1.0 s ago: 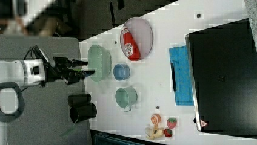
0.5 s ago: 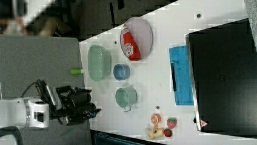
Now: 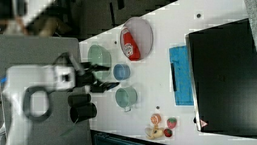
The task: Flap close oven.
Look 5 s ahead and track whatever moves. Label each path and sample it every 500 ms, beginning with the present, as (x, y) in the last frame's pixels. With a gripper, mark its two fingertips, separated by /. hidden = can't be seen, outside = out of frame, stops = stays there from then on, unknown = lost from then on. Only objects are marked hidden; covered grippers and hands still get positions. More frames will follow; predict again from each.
oven door with black handle: (182, 76) (182, 76) (182, 76) (182, 76) (182, 76) (181, 76) (181, 76) (181, 77) (185, 77) (188, 78) (190, 78)
robot gripper: (110, 68)/(120, 83) (136, 67)/(143, 75) (158, 65)/(163, 67) (167, 63)/(175, 61) (172, 60)/(180, 57) (173, 57)/(180, 55) (172, 54)/(177, 52) (170, 52)/(174, 51) (163, 57)/(168, 57) (157, 63)/(162, 64) (119, 62)/(127, 72)

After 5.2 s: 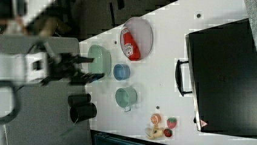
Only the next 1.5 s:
robot gripper: (94, 60)/(104, 75) (79, 67)/(90, 83) (77, 71)/(87, 87) (85, 71)/(94, 87)

